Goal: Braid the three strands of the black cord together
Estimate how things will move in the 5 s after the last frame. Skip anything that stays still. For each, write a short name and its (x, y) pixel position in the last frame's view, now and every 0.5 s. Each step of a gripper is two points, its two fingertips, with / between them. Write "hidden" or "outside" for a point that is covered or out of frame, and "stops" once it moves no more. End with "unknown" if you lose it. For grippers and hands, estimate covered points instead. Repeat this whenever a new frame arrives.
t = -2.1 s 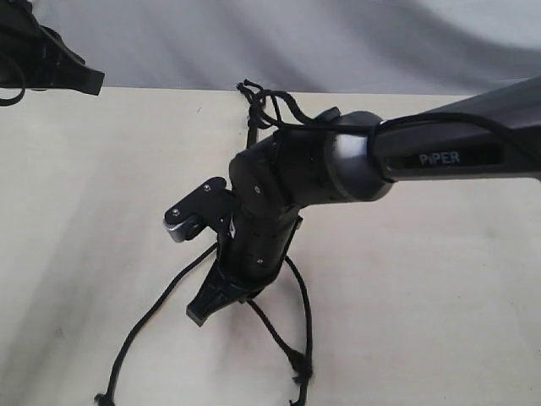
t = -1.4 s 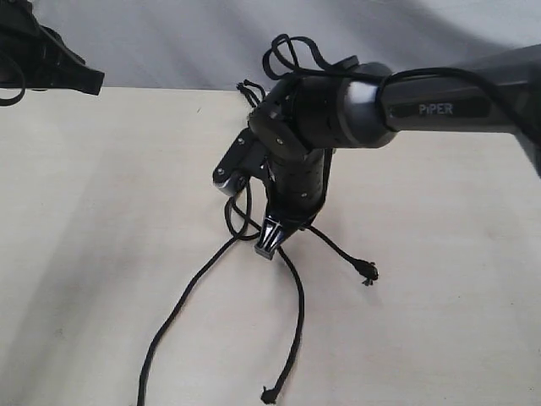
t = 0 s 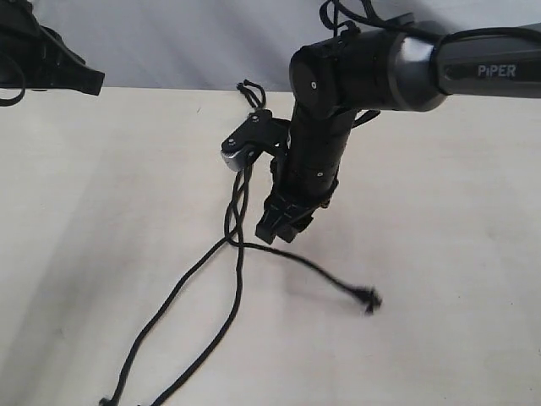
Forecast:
black three-strand cord: (235, 245) (235, 247) (235, 247) (235, 247) (234, 247) (232, 248) (228, 247) (232, 254) (234, 258) stops
robot's left gripper: (81, 70)/(81, 70) (94, 90)/(95, 91) (200, 179)/(200, 179) (241, 307)/(248, 314) (246, 324)/(257, 336) (254, 326)/(255, 327) (182, 262)/(183, 263) (191, 291)/(192, 293) (219, 312)/(220, 313) (205, 299)/(215, 315) (202, 209)/(224, 240)
robot's right gripper: (278, 243)/(297, 218) (287, 184)/(333, 139) (355, 146)/(417, 100) (354, 128)/(420, 82) (354, 127)/(420, 81) (354, 127)/(420, 81) (354, 126)/(420, 81) (354, 126)/(420, 81) (354, 125)/(420, 80) stops

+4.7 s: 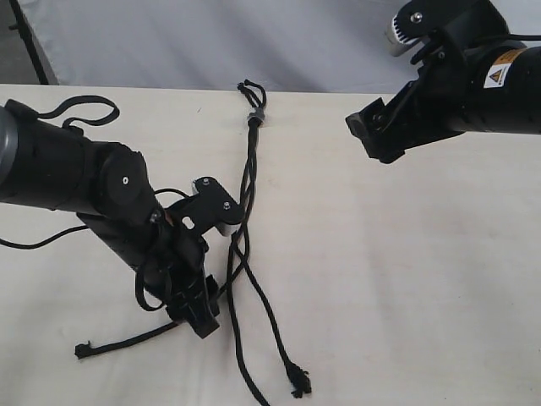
black three-strand cord: (235, 260) (235, 260) (235, 260) (235, 260) (231, 257) (224, 251) (224, 255) (222, 258) (220, 254) (221, 256) (221, 259)
robot's left gripper: (199, 289)/(218, 322) (170, 135)/(180, 144) (115, 67)/(115, 67) (115, 66)/(115, 66) (115, 69)/(116, 69) stops
robot's right gripper: (354, 125)/(420, 80) (348, 127)/(417, 94) (221, 248)/(280, 188) (198, 398)/(247, 324) (230, 374)/(230, 374) (252, 310)/(252, 309) (275, 320)/(275, 320) (229, 360)/(229, 359) (276, 297)/(276, 296) (264, 316)/(279, 273) (266, 194)/(270, 189)

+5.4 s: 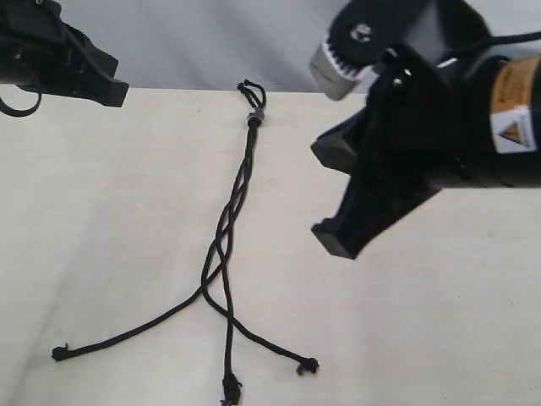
robot's left gripper: (116, 71)/(116, 71) (116, 71)/(116, 71) (116, 71)/(116, 71) (116, 71)/(116, 71) (116, 71)/(116, 71) (116, 71)/(116, 71) (116, 71)/(116, 71) (116, 71)/(116, 71) (115, 70)/(116, 70) outside outside
robot's right gripper: (322, 150)/(322, 150) (404, 232)/(404, 231) (454, 324)/(454, 324) (457, 347)/(457, 346) (529, 274)/(530, 274) outside stops

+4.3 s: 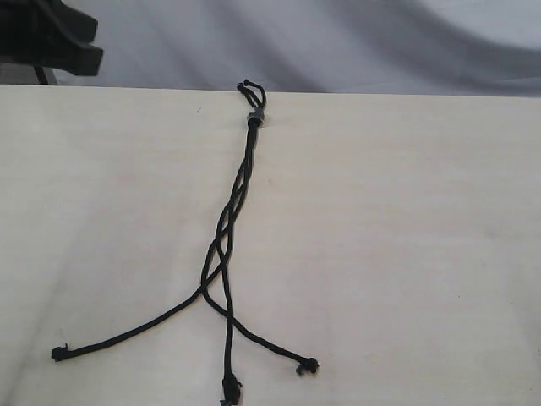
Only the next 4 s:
robot's left gripper: (94, 29)/(94, 29) outside outside outside outside outside outside outside outside

